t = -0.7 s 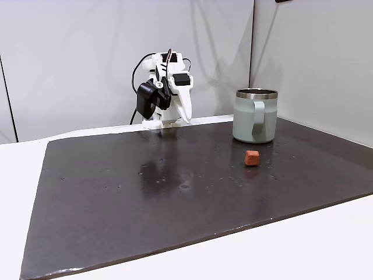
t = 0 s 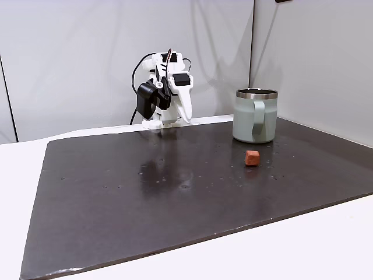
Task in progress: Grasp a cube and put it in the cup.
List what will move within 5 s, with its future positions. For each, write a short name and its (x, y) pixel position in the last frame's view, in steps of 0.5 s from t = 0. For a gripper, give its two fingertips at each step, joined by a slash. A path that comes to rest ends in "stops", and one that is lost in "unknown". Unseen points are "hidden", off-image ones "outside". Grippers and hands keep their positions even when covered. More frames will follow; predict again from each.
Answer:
white robot gripper: (188, 122)/(189, 119) (189, 111)/(191, 108) (196, 105)/(198, 101) (207, 101)/(209, 97) (216, 105)/(218, 101) (223, 121)/(227, 117) (235, 130)/(240, 127) (243, 131)/(257, 127) (239, 140)/(270, 136) (234, 159)/(265, 159) (234, 164)/(260, 165)

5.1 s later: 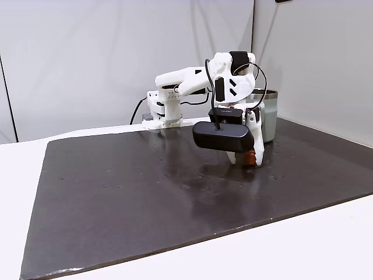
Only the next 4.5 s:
small red-orange cube: (249, 157) (241, 157) (243, 121) (244, 85) (246, 50) (248, 41) (254, 57) (248, 75) hidden hidden
white robot gripper: (234, 164)/(259, 165) (234, 163)/(248, 165) (235, 129)/(249, 127) (236, 94)/(250, 88) (237, 59)/(251, 50) (240, 50)/(254, 42) (247, 63)/(261, 60) (242, 80)/(255, 80) (242, 81)/(259, 81) (242, 83)/(263, 83)

